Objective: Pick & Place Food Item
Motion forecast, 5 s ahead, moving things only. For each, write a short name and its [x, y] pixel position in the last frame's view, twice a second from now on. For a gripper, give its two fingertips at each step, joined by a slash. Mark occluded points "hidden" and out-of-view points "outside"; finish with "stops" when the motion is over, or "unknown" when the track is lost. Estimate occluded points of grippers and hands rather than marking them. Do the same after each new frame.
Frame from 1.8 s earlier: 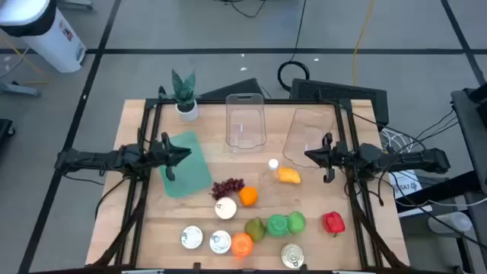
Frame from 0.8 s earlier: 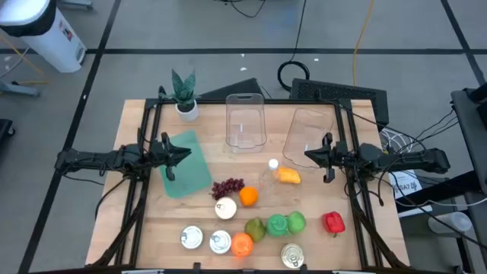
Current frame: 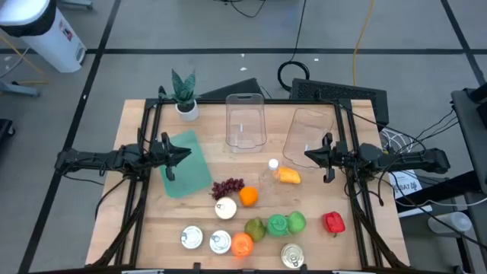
robot's right gripper: [303, 156]/[303, 156] [303, 156]/[303, 156] [303, 156]/[303, 156] [303, 156]/[303, 156] [303, 156]/[303, 156] [303, 156]/[303, 156] [303, 156]/[303, 156] [304, 155]/[304, 155] [306, 147]/[307, 145] [291, 154]/[293, 134] [279, 166]/[278, 143]

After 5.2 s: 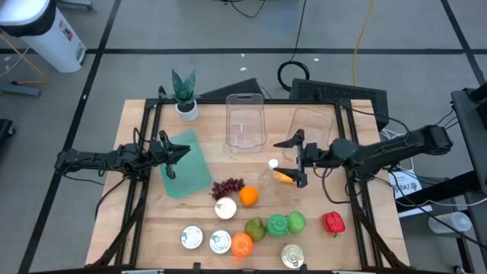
clear bottle with white cap: [267, 181] [267, 181] [267, 181] [267, 181] [267, 181] [267, 180] [270, 177] [289, 154] [305, 130] [309, 121] [309, 120]
robot's right gripper: [274, 167]/[274, 145] [272, 168]/[271, 147] [271, 171]/[270, 150] [270, 171]/[269, 152] [267, 170]/[266, 153] [267, 167]/[266, 156] [270, 166]/[269, 158] [296, 139]/[295, 130] [307, 109]/[311, 100] [310, 103]/[315, 97] [310, 102]/[316, 98]

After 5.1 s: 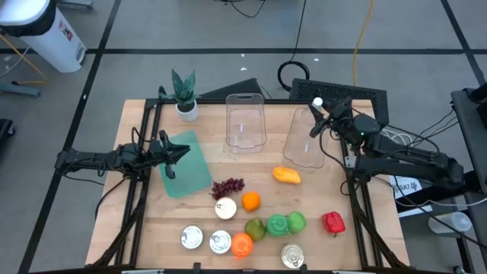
robot's right gripper: [310, 103]/[316, 98] [310, 105]/[316, 101] [310, 105]/[317, 101] [308, 106]/[319, 99] [307, 112]/[318, 104] [313, 117]/[323, 109] [321, 143]/[322, 128] [316, 152]/[316, 148] [314, 166]/[314, 166] [311, 168]/[311, 168] [305, 165]/[305, 165]

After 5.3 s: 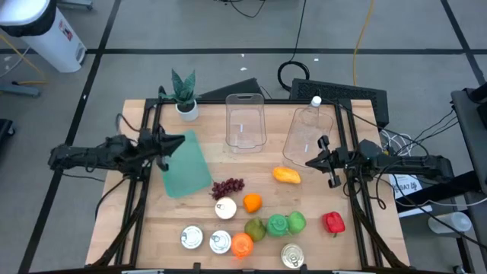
bunch of purple grapes: [228, 187] [228, 187] [228, 187] [228, 187] [228, 187] [228, 187] [226, 182] [213, 165] [196, 151] [181, 148] [181, 153]
robot's left gripper: [186, 136]/[186, 139] [217, 166]/[218, 171] [217, 180]/[219, 196] [219, 176]/[221, 191] [219, 180]/[220, 189] [224, 184]/[225, 186] [227, 175]/[228, 177] [225, 163]/[225, 166] [195, 137]/[196, 140] [175, 135]/[176, 137] [179, 142]/[180, 144]

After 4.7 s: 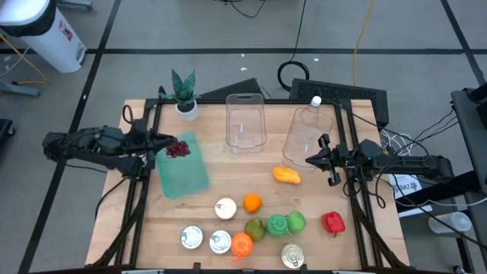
bunch of purple grapes: [177, 148] [184, 155] [186, 154] [187, 154] [195, 146] [214, 128] [237, 109] [248, 107] stops
robot's left gripper: [175, 137]/[176, 139] [182, 145]/[182, 147] [188, 150]/[188, 153] [189, 152]/[189, 155] [187, 136]/[188, 139] [213, 114]/[213, 116] [241, 96]/[242, 98] [253, 91]/[254, 92] [252, 101]/[253, 102] stops

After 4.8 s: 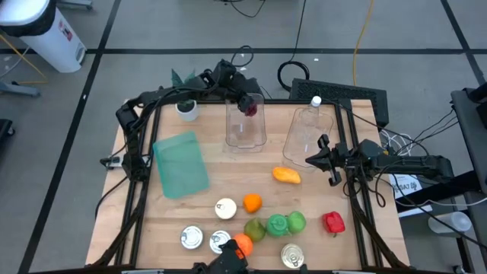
bunch of purple grapes: [250, 109] [250, 111] [247, 118] [244, 126] stops
robot's left gripper: [252, 100]/[253, 101] [252, 101]/[254, 103] [248, 96]/[253, 104] [212, 92]/[214, 98] [183, 114]/[183, 117] [183, 121]/[184, 124] [177, 124]/[178, 126] [194, 141]/[195, 144] [195, 150]/[195, 153] stops

